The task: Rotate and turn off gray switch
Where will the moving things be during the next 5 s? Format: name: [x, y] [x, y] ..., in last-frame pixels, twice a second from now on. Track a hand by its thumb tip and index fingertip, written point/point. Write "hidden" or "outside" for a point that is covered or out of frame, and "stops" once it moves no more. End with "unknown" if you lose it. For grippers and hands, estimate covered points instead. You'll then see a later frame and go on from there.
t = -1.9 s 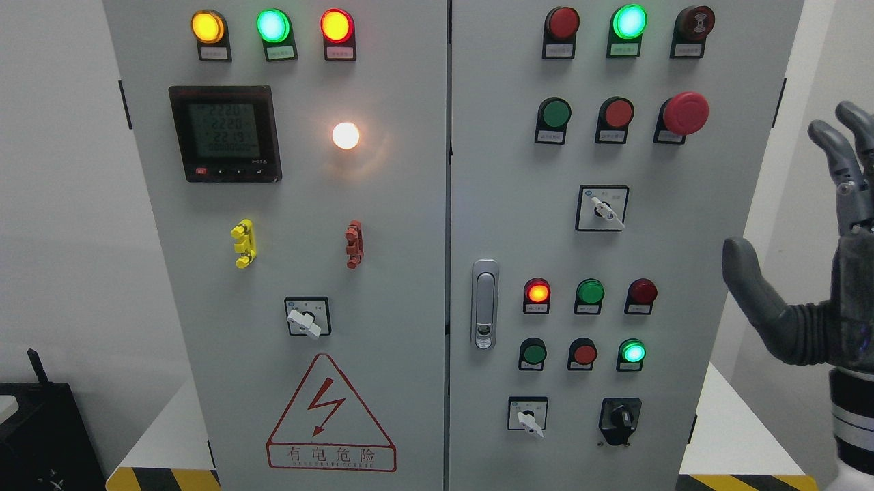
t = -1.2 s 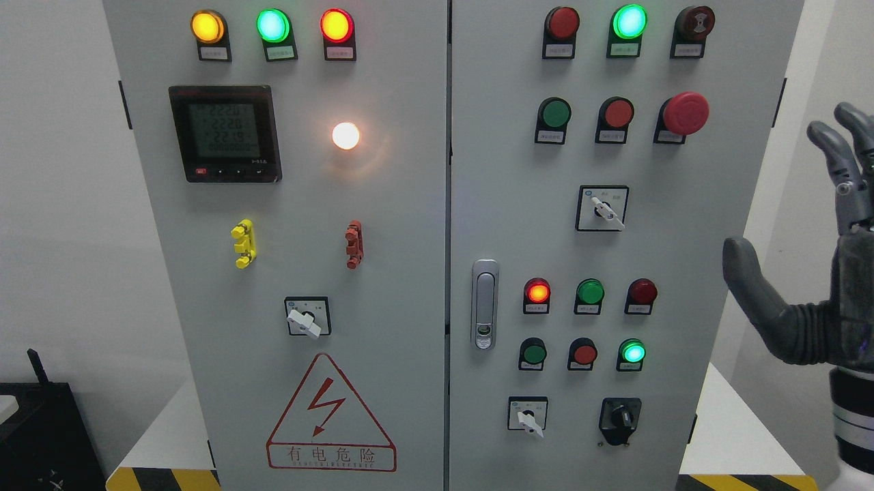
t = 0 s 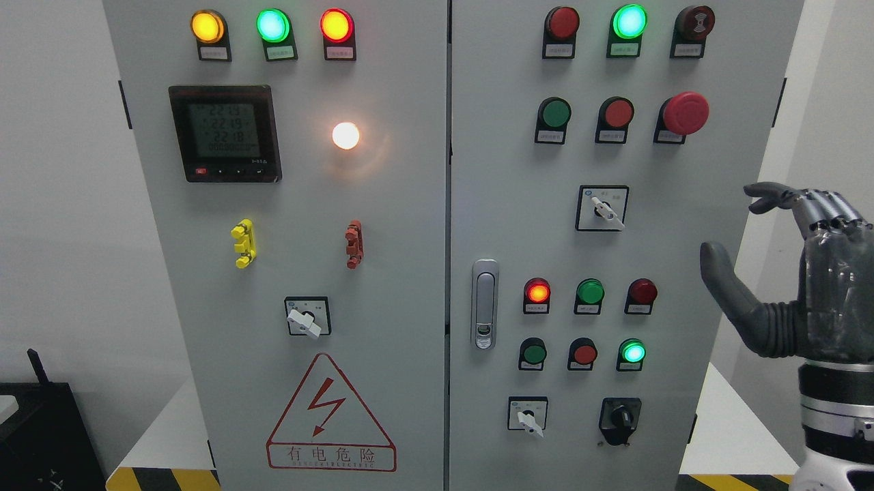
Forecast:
gray five-fingered robot hand: [710, 247]/[747, 190] [684, 244]/[721, 213] [655, 242]/[696, 216] [634, 237]/[677, 218] [622, 232]/[665, 218] [613, 225]/[656, 217] [607, 220]/[650, 216] [597, 219]/[641, 217] [592, 218]/[633, 217] [587, 217]/[626, 218] [583, 215]/[620, 218]

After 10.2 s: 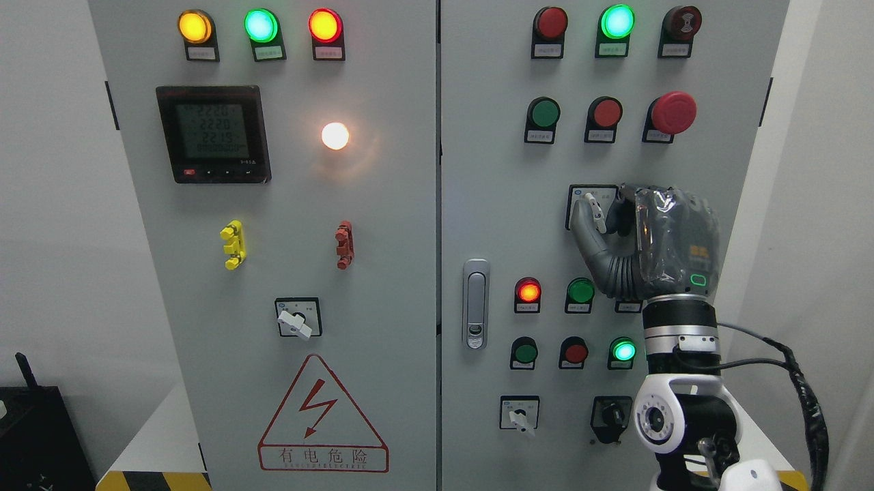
gray five-fingered robot hand: [580, 202]/[608, 221] [583, 198]/[609, 221] [585, 196]/[609, 221] [586, 196]/[610, 221] [588, 197]/[613, 222] [591, 198]/[617, 224] [601, 203]/[628, 229] [593, 243]/[618, 238] [597, 288]/[628, 236] [597, 305]/[649, 221] [597, 319]/[666, 209]

